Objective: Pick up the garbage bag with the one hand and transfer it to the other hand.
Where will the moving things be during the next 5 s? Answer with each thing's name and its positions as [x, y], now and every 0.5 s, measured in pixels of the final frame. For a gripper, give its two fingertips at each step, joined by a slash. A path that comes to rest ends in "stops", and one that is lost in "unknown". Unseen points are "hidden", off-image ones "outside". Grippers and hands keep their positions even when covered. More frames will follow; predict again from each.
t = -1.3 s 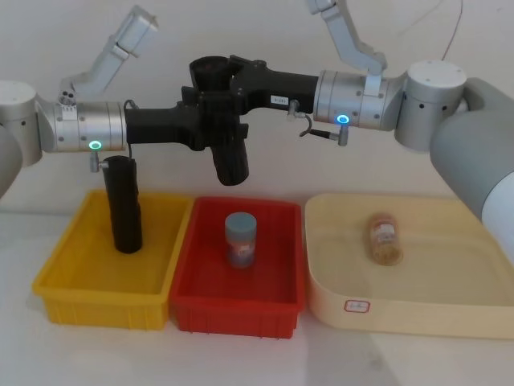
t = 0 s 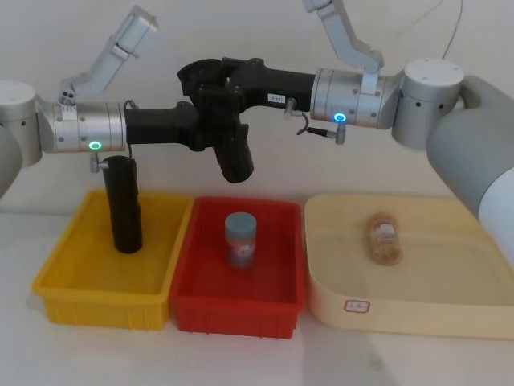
black garbage bag roll: [218, 120] [218, 120] [218, 120] [219, 120] [220, 120] [220, 121] [221, 121] [219, 123] [226, 125] [238, 126] [250, 125]
robot's right gripper: [181, 86]/[196, 68] [181, 86]/[196, 68] [181, 86]/[196, 68] [181, 86]/[196, 68] [181, 86]/[196, 68] [181, 86]/[196, 68] [181, 86]/[196, 67] [189, 90]/[204, 70] [199, 91]/[216, 72] [207, 91]/[224, 72] [220, 91]/[238, 71]

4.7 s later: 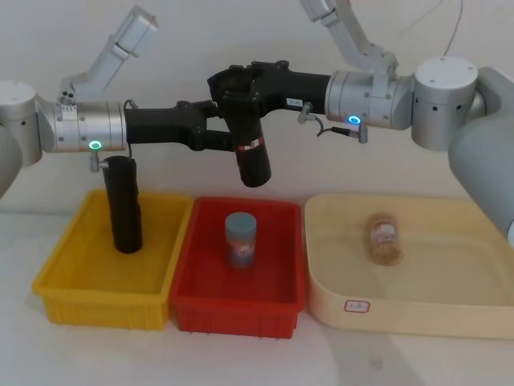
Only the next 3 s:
black garbage bag roll: [242, 126] [256, 125] [279, 126] [317, 136] [347, 167] [369, 210] [391, 254]
robot's right gripper: [211, 91]/[228, 71] [227, 91]/[245, 71] [252, 94]/[271, 74] [294, 104]/[314, 85] [327, 116]/[352, 94] [335, 124]/[371, 95] [338, 125]/[375, 96]

